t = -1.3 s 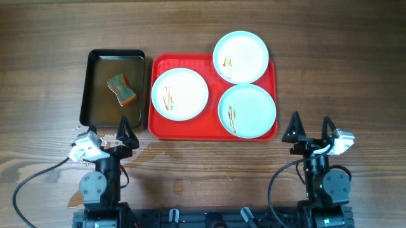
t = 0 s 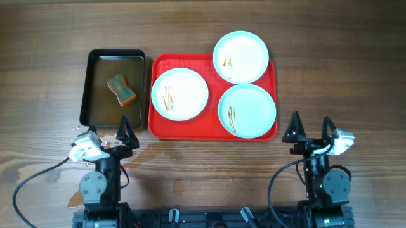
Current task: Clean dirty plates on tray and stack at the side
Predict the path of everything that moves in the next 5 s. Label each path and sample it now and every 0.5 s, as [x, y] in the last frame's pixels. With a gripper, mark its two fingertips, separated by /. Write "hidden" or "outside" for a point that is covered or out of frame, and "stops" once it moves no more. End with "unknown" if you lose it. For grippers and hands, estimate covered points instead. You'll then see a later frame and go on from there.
light blue plate: [180, 94] [180, 94] [180, 94] [180, 94] [180, 94] [180, 94] [179, 94] [180, 93] [186, 84] [184, 82] [183, 82]
robot's left gripper: [94, 125]/[123, 116] [94, 125]/[123, 116] [96, 124]/[125, 116] [108, 105]/[138, 103] [109, 82]/[138, 69] [95, 70]/[124, 56] [94, 77]/[122, 62] [95, 83]/[122, 68] [95, 84]/[122, 68] [100, 90]/[125, 75] [108, 87]/[122, 78]
robot's right gripper: [295, 112]/[325, 116] [296, 112]/[326, 116] [287, 114]/[317, 114] [257, 92]/[285, 77] [203, 56]/[226, 46] [192, 62]/[215, 55] [200, 79]/[215, 78] [200, 96]/[205, 97] [212, 86]/[213, 86] [208, 82]/[215, 82] [209, 82]/[209, 82]

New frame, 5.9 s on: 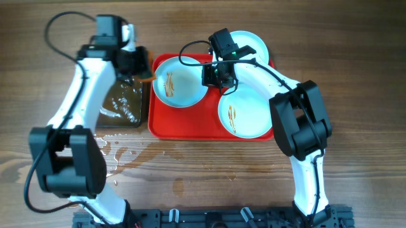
green and orange sponge: [144, 67] [170, 94] [179, 85] [188, 77] [169, 83] [170, 78] [120, 88] stops
light blue plate: [180, 82] [182, 91] [181, 87] [180, 84] [180, 86] [178, 82] [184, 65] [203, 41] [254, 54] [312, 80] [312, 80]
robot's left gripper: [146, 64]/[146, 64] [172, 92]/[172, 92] [166, 84]/[166, 84] [182, 76]/[182, 76] [191, 91]/[191, 91] [169, 75]/[169, 75] [115, 84]/[115, 84] [116, 85]/[116, 85] [116, 84]/[116, 84] [115, 81]/[116, 81] [115, 81]/[116, 81]
robot's right gripper: [206, 83]/[207, 83] [205, 83]/[206, 84] [204, 83]/[206, 83] [204, 83]/[206, 83] [205, 82]/[208, 82] [205, 84]/[205, 84] [213, 62]/[213, 62] [224, 46]/[224, 46] [309, 51]/[309, 51] [322, 102]/[325, 106] [272, 111]/[280, 114]

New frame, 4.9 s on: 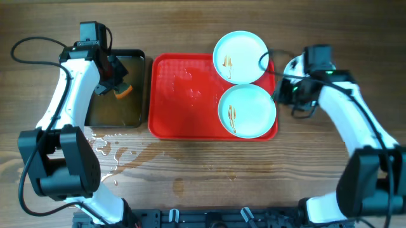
green and orange sponge: [121, 86] [121, 86] [121, 86] [122, 86] [136, 82] [155, 80] [155, 85] [160, 85] [168, 91] [174, 96] [184, 98]
light blue plate: [247, 111] [246, 111] [246, 111] [225, 109] [207, 105] [200, 100] [199, 99] [198, 101] [183, 97] [185, 91] [195, 94]
robot's left gripper: [115, 81]/[116, 81] [115, 81]/[116, 81] [115, 81]/[116, 80] [115, 80]/[116, 79] [141, 76]/[142, 76] [152, 72]/[152, 72] [153, 80]/[153, 80] [158, 79]/[158, 79] [166, 93]/[166, 93] [166, 88]/[166, 88] [182, 95]/[182, 95]
robot's right gripper: [274, 97]/[286, 101] [264, 119]/[271, 121] [268, 121]/[275, 122] [227, 119]/[237, 117] [237, 116]/[237, 116] [222, 97]/[222, 97] [206, 93]/[216, 94] [215, 96]/[227, 96] [206, 94]/[206, 94] [207, 95]/[207, 95] [222, 93]/[223, 93]

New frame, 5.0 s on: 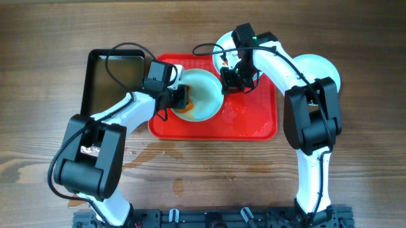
green and orange sponge: [184, 99] [178, 92] [173, 97] [170, 106] [166, 105] [179, 90] [177, 98] [162, 76] [177, 95] [174, 100] [169, 95]
light blue plate: [196, 95] [187, 90] [182, 95] [179, 106] [179, 103] [181, 97] [181, 90] [181, 95] [181, 96] stops
robot's left gripper: [183, 98]/[183, 98] [176, 89]/[176, 89] [179, 79]/[179, 79] [170, 103]/[170, 103] [164, 103]/[164, 103] [174, 77]/[174, 77] [170, 99]/[170, 99] [160, 79]/[160, 79] [172, 102]/[172, 102] [180, 92]/[181, 92] [176, 109]/[176, 109]
robot's right gripper: [223, 93]/[223, 93] [203, 94]/[213, 97] [208, 97]/[208, 97] stops

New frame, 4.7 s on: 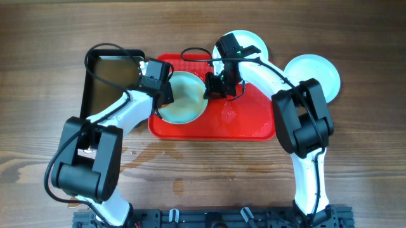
green and orange sponge: [164, 96] [174, 93] [181, 91] [176, 89] [174, 88] [174, 88] [173, 88] stops
light blue plate: [180, 98] [176, 98] [181, 93] [223, 67] [241, 53] [244, 46] [287, 59] [307, 76] [312, 80] stops
light blue plate: [240, 56] [240, 56] [241, 58] [244, 65] [245, 68] [245, 68] [245, 68] [245, 68] [245, 79] [246, 92] [244, 99]
robot's left gripper: [158, 94]/[158, 94] [182, 101]/[182, 101] [181, 90]/[181, 90] [174, 86]/[174, 86] [173, 86]/[173, 86] [173, 86]/[173, 86] [172, 86]/[172, 86] [171, 86]/[171, 86] stops
robot's right gripper: [205, 97]/[206, 97] [205, 97]/[206, 98] [206, 96]/[206, 97] [246, 63]/[246, 63] [264, 60]/[265, 60] [266, 55]/[266, 55] [350, 67]/[350, 67] [324, 70]/[336, 76] [249, 81]/[264, 85] [228, 117]/[241, 115] [240, 76]/[257, 73]

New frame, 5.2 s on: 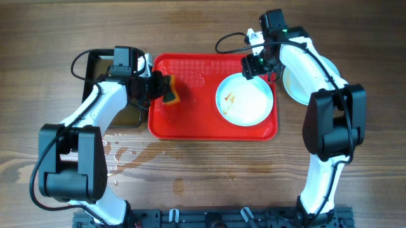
green and orange sponge: [170, 89] [170, 89] [169, 86] [169, 82] [169, 81] [171, 80] [175, 79] [177, 81] [188, 88] [196, 96] [187, 103]
light blue plate: [244, 99] [244, 99] [225, 93] [205, 86] [206, 82] [205, 81] [203, 85] [200, 92] [201, 95] [199, 94] [193, 99]
robot's left gripper: [169, 88]/[169, 88] [168, 88]/[168, 88] [168, 87]/[169, 87] [169, 81]/[169, 81] [168, 79]/[168, 79] [168, 80]/[168, 80] [174, 77]/[174, 77] [174, 73]/[175, 73] [191, 89]/[191, 89] [199, 99]/[199, 99] [185, 99]/[185, 99]
robot's right gripper: [244, 74]/[262, 68] [252, 92]/[270, 88] [245, 89]/[245, 89] [218, 92]/[229, 96] [222, 98]/[222, 98] [222, 78]/[238, 79] [224, 87]/[229, 89] [225, 95]/[225, 95] [228, 95]/[228, 95] [226, 94]/[226, 94] [222, 94]/[222, 94]

